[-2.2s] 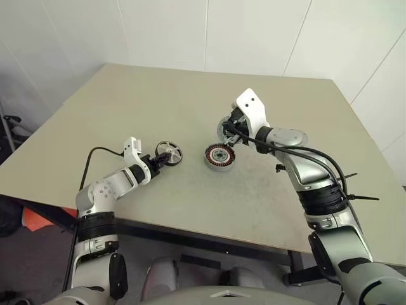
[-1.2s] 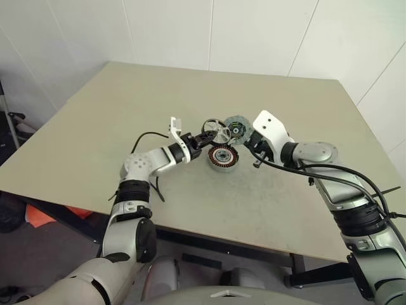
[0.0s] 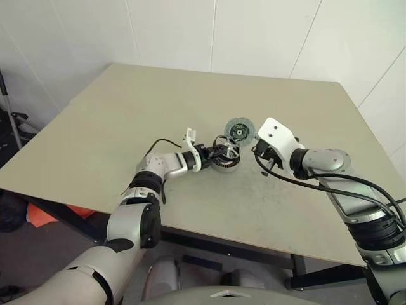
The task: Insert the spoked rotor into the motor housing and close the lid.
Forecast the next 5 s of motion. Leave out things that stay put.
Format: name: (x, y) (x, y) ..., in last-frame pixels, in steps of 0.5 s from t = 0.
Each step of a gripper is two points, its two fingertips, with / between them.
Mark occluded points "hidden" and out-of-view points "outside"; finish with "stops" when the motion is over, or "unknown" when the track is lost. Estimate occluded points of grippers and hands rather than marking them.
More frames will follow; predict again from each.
spoked rotor: (226, 149) (225, 151) (226, 152) (226, 155) stops
gray motor lid: (239, 132) (240, 132) (240, 132) (241, 133) (243, 135) hidden (254, 142) (254, 142) hidden (253, 142) (252, 141)
left gripper: (228, 148)/(225, 152) (225, 151)/(223, 154) (227, 151)/(224, 156) (227, 147)/(222, 156) (212, 151)/(207, 156) (201, 153)/(198, 156) (192, 150)/(189, 155) (190, 150)/(187, 154) (188, 142)/(185, 147) (189, 146)/(185, 149) (195, 165)/(184, 159)
right gripper: (255, 150)/(256, 144) (254, 148)/(255, 142) (253, 148)/(254, 142) (250, 147)/(252, 141) (242, 143)/(244, 139) (229, 145)/(232, 142) (219, 154)/(222, 151) (223, 147)/(226, 145) (226, 142)/(230, 140) (238, 163)/(240, 153) (244, 165)/(242, 150)

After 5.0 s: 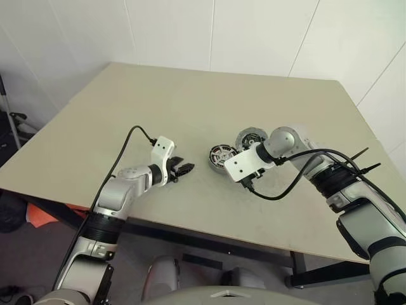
spoked rotor: (223, 156) (223, 157) (223, 156) (223, 156) (223, 158) (223, 159) (219, 159) (205, 160) (203, 158) stops
round motor housing: (223, 159) (223, 159) (222, 159) (223, 159) (223, 161) (222, 162) (218, 162) (205, 163) (203, 161) stops
gray motor lid: (252, 141) (251, 141) (251, 141) (252, 144) (253, 150) (252, 158) (247, 172) (238, 171) (229, 173) (225, 171) (224, 170)
left gripper: (195, 165)/(184, 159) (196, 167)/(185, 161) (195, 167)/(185, 161) (195, 167)/(184, 161) (195, 167)/(185, 162) (196, 168)/(185, 162) (196, 168)/(185, 163) (193, 170)/(182, 164) (189, 168)/(178, 163) (178, 164)/(168, 159) (175, 162)/(164, 158)
right gripper: (244, 165)/(242, 150) (245, 163)/(244, 147) (245, 161)/(245, 144) (246, 159)/(245, 144) (238, 166)/(239, 152) (230, 172)/(232, 159) (220, 172)/(222, 158) (204, 172)/(207, 154) (203, 159)/(211, 136) (225, 150)/(234, 131) (251, 169)/(256, 159)

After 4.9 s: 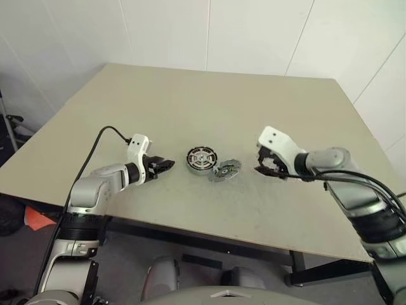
gray motor lid: (225, 170) (224, 170) (216, 161) (206, 160) (201, 159) stops
right gripper: (254, 168)/(259, 156) (239, 172)/(243, 168) (219, 163)/(223, 159) (203, 154)/(207, 151) (196, 152)/(199, 149) (192, 151)/(196, 148) (188, 156)/(193, 150) (185, 162)/(193, 147) (183, 166)/(194, 145) (186, 168)/(197, 149) (188, 163)/(199, 147)

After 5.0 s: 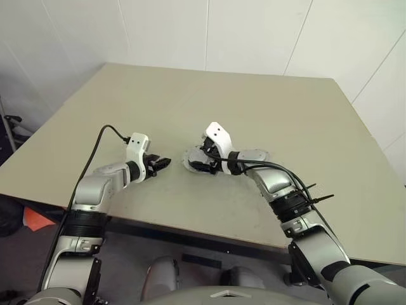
left gripper: (171, 159)/(160, 156) (171, 159)/(160, 156) (170, 159)/(160, 156) (170, 159)/(159, 156) (169, 161)/(159, 158) (170, 161)/(159, 158) (173, 161)/(162, 158) (197, 147)/(187, 147) (197, 144)/(192, 150) (195, 150)/(192, 155) (195, 150)/(192, 155)
right gripper: (188, 163)/(199, 147) (190, 154)/(202, 140) (191, 158)/(202, 144) (192, 162)/(203, 147) (193, 161)/(204, 146) stops

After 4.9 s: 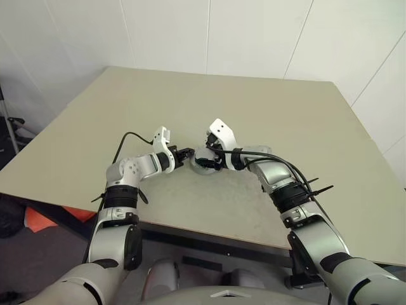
right gripper: (195, 160)/(206, 145) (195, 162)/(207, 145) (197, 164)/(209, 146) (205, 164)/(218, 148) (219, 163)/(234, 149) (233, 161)/(250, 151) (237, 154)/(253, 152) (232, 152)/(245, 159) (219, 155)/(232, 163) (206, 153)/(220, 163) (206, 150)/(217, 160)

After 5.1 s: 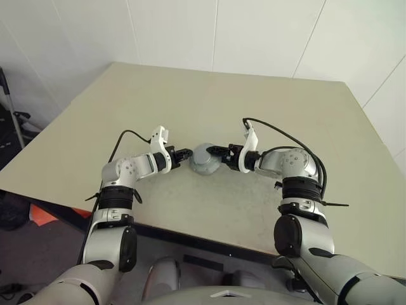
round motor housing: (205, 161) (205, 161) (205, 156) (203, 134) (194, 129) (189, 122) (191, 120) (188, 125) (187, 128) stops
gray motor lid: (205, 156) (205, 156) (204, 152) (202, 130) (193, 124) (188, 117) (190, 115) (187, 120) (186, 123) (187, 126) (190, 123)
left gripper: (193, 151)/(189, 156) (192, 152)/(188, 156) (179, 150)/(175, 156) (168, 142)/(165, 148) (174, 130)/(170, 143) (178, 120)/(179, 136) (180, 118)/(182, 134) (176, 122)/(177, 138) (175, 119)/(176, 135) (180, 122)/(179, 140) (181, 114)/(180, 133)
right gripper: (206, 149)/(216, 159) (206, 149)/(216, 159) (206, 144)/(215, 156) (207, 123)/(213, 137) (199, 116)/(205, 132) (193, 109)/(201, 125) (197, 107)/(204, 124) (192, 112)/(200, 128) (190, 114)/(199, 130) (191, 117)/(200, 132) (194, 114)/(202, 130)

